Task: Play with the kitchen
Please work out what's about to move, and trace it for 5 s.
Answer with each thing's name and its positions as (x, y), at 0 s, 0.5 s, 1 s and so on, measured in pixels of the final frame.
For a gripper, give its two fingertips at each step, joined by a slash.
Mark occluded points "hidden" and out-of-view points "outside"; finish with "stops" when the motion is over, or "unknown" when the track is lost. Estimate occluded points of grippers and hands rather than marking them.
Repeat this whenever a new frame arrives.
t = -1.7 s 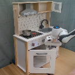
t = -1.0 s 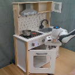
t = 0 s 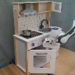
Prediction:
white oven door with window and grey handle: (42, 62) (42, 62) (42, 62) (42, 64) (42, 65) (42, 65) (41, 66) (41, 66) stops
gripper: (50, 51)/(50, 51) (50, 53)/(50, 53) (51, 55)/(51, 55) (51, 56)/(51, 56) (51, 57)/(51, 57) (52, 59)/(52, 59) (53, 60)/(53, 60) (52, 60)/(52, 60) (51, 61)/(51, 61) (48, 59)/(52, 61) (46, 57)/(52, 60)

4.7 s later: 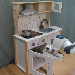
gripper: (46, 58)/(53, 62) (45, 55)/(52, 59) (44, 51)/(50, 55) (44, 49)/(50, 52) (44, 47)/(50, 51) (45, 45)/(51, 49) (46, 43)/(52, 47) (47, 41)/(53, 45) (48, 39)/(54, 43) (48, 38)/(54, 41) (48, 38)/(54, 40)

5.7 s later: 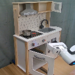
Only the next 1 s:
gripper: (49, 41)/(55, 41) (49, 45)/(55, 43) (50, 45)/(55, 43)

